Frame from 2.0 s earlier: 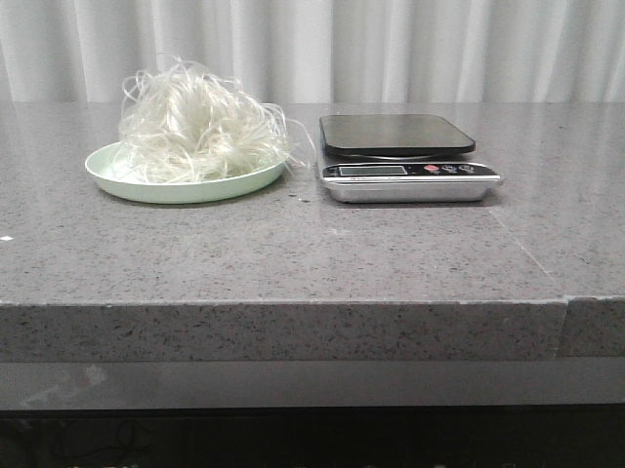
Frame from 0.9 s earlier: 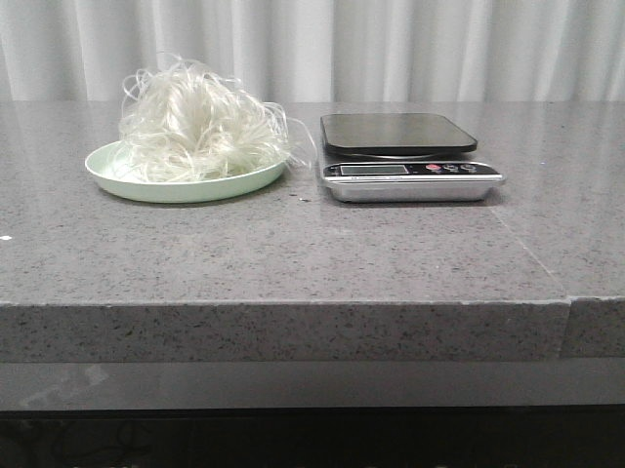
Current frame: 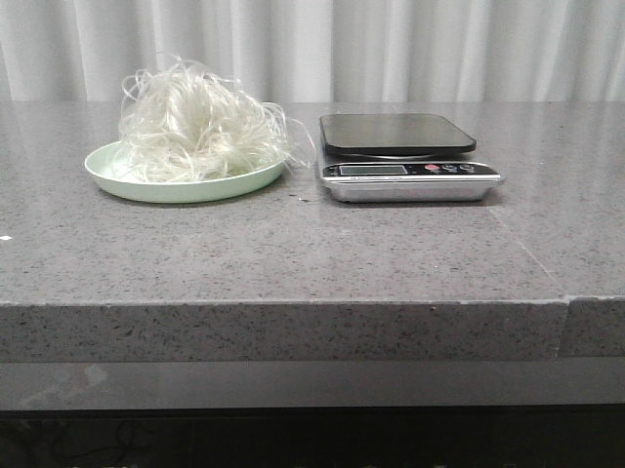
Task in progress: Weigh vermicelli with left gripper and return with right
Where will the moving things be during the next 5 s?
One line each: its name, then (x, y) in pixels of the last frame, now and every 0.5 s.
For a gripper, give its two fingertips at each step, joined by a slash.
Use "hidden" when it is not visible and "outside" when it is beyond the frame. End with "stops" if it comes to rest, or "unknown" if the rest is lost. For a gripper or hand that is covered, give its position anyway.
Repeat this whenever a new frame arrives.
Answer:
white vermicelli bundle: (198, 132) (198, 132) (198, 132) (199, 133) (199, 133) (199, 114) (199, 90) (276, 87) (369, 88) (399, 89) (397, 90)
left gripper: outside outside outside outside (210, 131)/(215, 105) (202, 98)/(210, 73) (193, 59)/(204, 33) (271, 49)/(289, 25) (368, 46)/(394, 24) (412, 22)/(428, 9) outside

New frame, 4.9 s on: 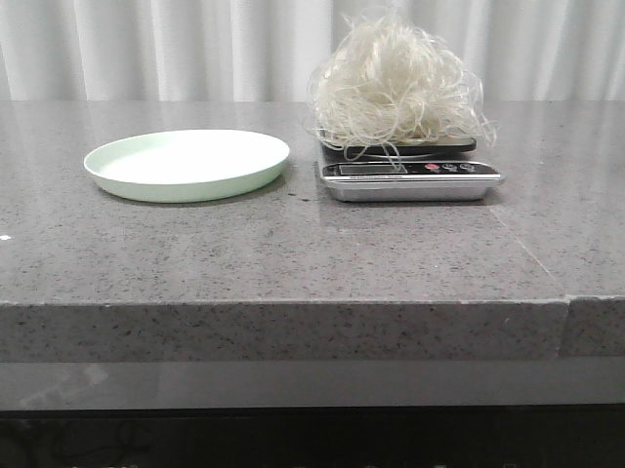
white vermicelli bundle: (397, 90) (397, 90) (397, 90) (397, 90) (395, 93) (388, 81) (379, 58) (261, 4) (191, 95) (187, 118) (188, 129)
right gripper: outside outside outside (479, 16)/(557, 10) (396, 44)/(461, 37) outside outside outside (160, 35)/(189, 28) outside outside

